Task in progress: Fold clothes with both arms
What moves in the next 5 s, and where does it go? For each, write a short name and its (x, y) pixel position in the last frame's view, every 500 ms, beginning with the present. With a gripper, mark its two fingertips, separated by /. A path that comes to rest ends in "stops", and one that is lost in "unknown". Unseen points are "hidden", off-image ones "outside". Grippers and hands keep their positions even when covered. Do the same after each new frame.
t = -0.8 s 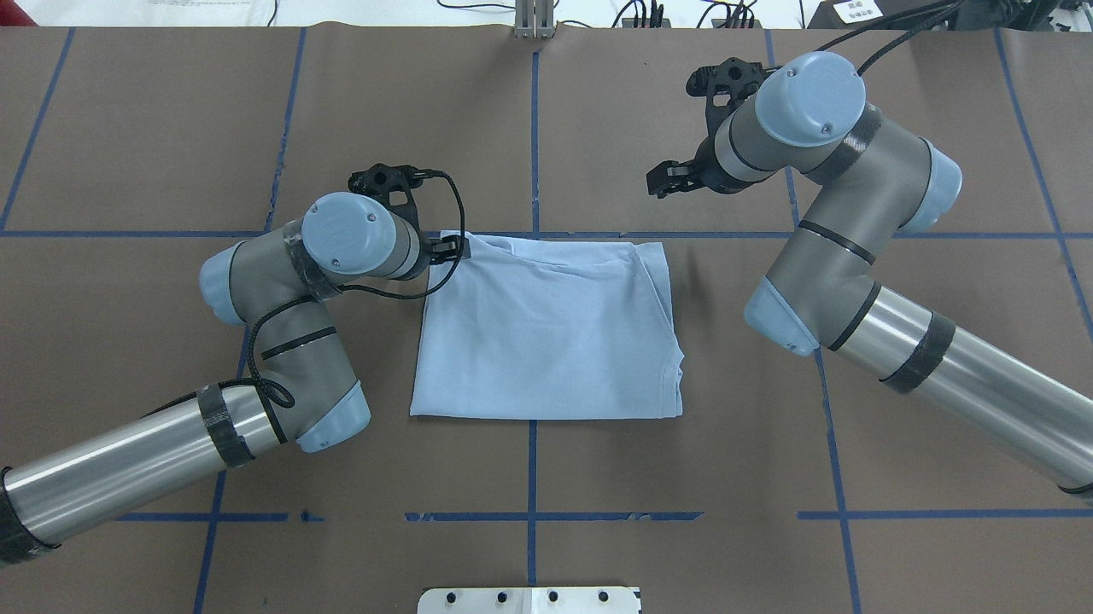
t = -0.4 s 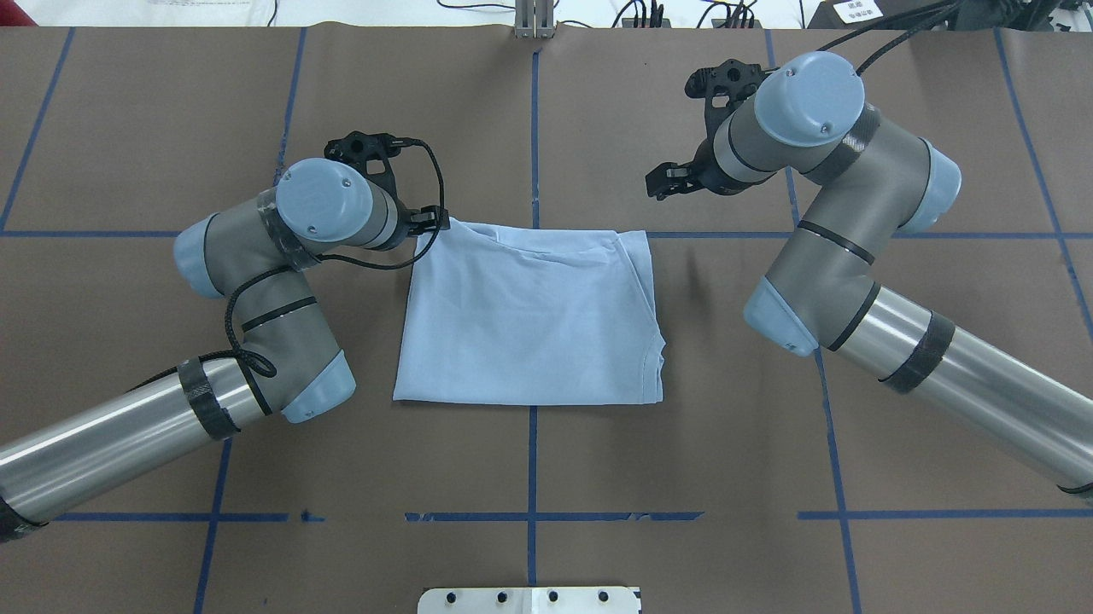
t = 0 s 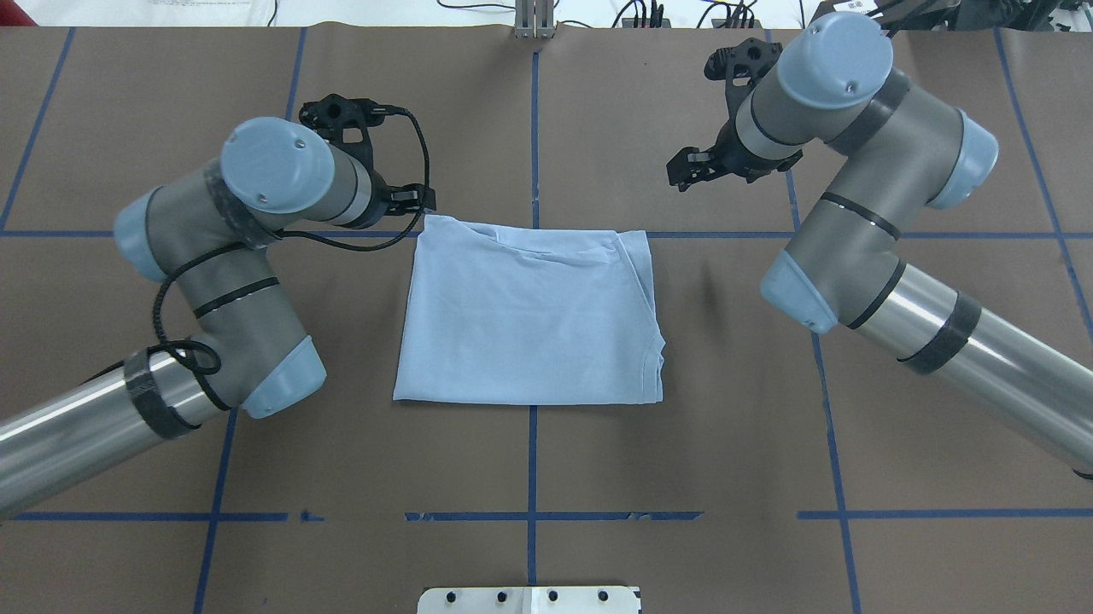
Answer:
robot's left gripper: (351, 209)/(414, 207) (216, 203)/(291, 213) outside/(11, 184) outside outside outside outside outside outside outside outside
robot's right gripper: (686, 184)/(748, 176) (859, 146)/(925, 127) (1087, 189)/outside outside outside outside outside outside outside stops

